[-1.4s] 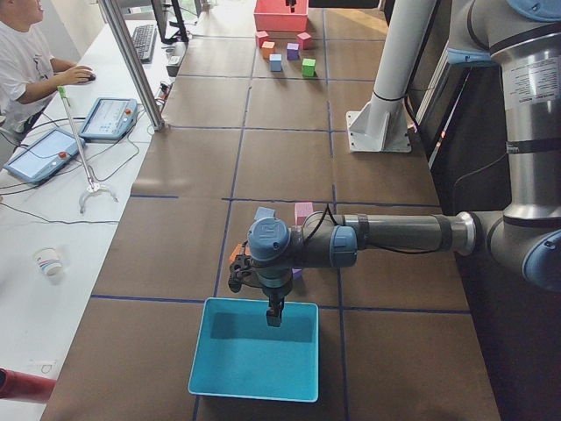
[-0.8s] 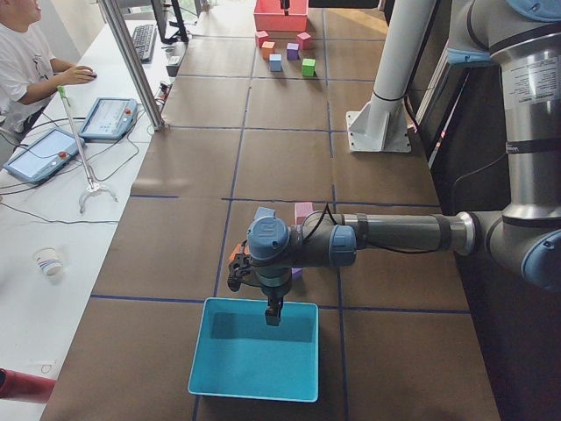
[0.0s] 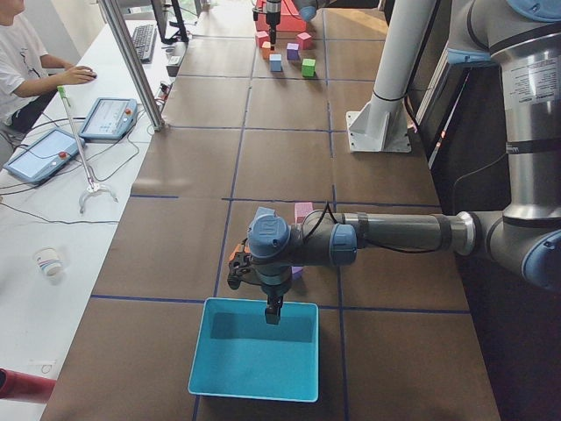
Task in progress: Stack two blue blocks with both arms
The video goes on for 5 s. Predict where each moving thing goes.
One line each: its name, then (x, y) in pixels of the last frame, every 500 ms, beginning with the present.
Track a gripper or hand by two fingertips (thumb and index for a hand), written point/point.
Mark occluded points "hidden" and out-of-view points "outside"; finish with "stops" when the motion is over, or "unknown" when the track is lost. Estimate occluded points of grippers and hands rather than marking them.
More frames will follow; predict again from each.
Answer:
blue block: (275, 62) (275, 62) (275, 62) (275, 62) (267, 82) (265, 100) (266, 114) (267, 128) stops
left gripper: (272, 324)/(273, 315) (272, 324)/(274, 315) (273, 324)/(275, 315) (273, 324)/(275, 316) (273, 325)/(275, 316) (273, 325)/(275, 316) (273, 325)/(275, 316) (272, 323)/(274, 314) (247, 306)/(250, 295) (235, 282)/(239, 271) (240, 249)/(244, 240)
right gripper: (273, 48)/(273, 44) (274, 54)/(274, 50) (275, 60)/(275, 55) (277, 66)/(277, 61) (269, 87)/(269, 81) (266, 104)/(266, 98) (266, 118)/(267, 112) (265, 128)/(267, 121) (256, 83)/(257, 78) (251, 57)/(251, 52) outside
hand on the left: (70, 69)/(77, 68) (68, 67)/(75, 68) (66, 65)/(74, 68) (64, 63)/(72, 68) (62, 63)/(69, 68) (60, 63)/(68, 67) (60, 62)/(68, 66) (60, 62)/(68, 66) (53, 77)/(59, 82) (48, 85)/(53, 92) outside
hand on the right: (86, 69)/(96, 74) (86, 69)/(97, 74) (86, 69)/(97, 74) (87, 68)/(97, 74) (87, 69)/(97, 74) (83, 68)/(92, 72) (76, 67)/(83, 68) (69, 65)/(75, 64) outside outside outside

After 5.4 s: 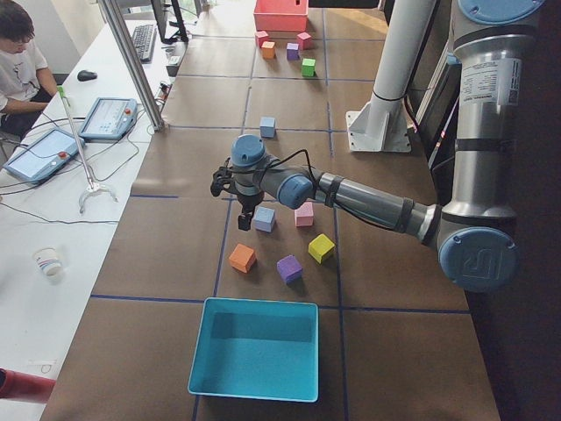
blue block: (264, 219) (264, 219) (264, 219) (264, 218) (265, 211) (265, 166) (266, 120) stops
left gripper: (243, 231)/(246, 223) (250, 228)/(253, 220) (256, 225)/(259, 217) (259, 224)/(262, 215) (261, 217)/(265, 209) (263, 172)/(265, 164) (265, 126)/(266, 119) (265, 122)/(266, 116) (264, 123)/(265, 117) (261, 123)/(263, 117) (258, 172)/(260, 165)

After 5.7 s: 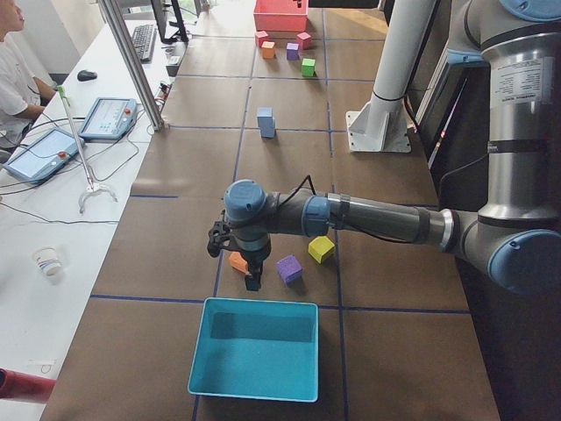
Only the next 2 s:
left gripper: (252, 290)/(254, 280) (264, 305)/(265, 294) (276, 319)/(277, 309) (281, 326)/(282, 315) (281, 325)/(282, 315)

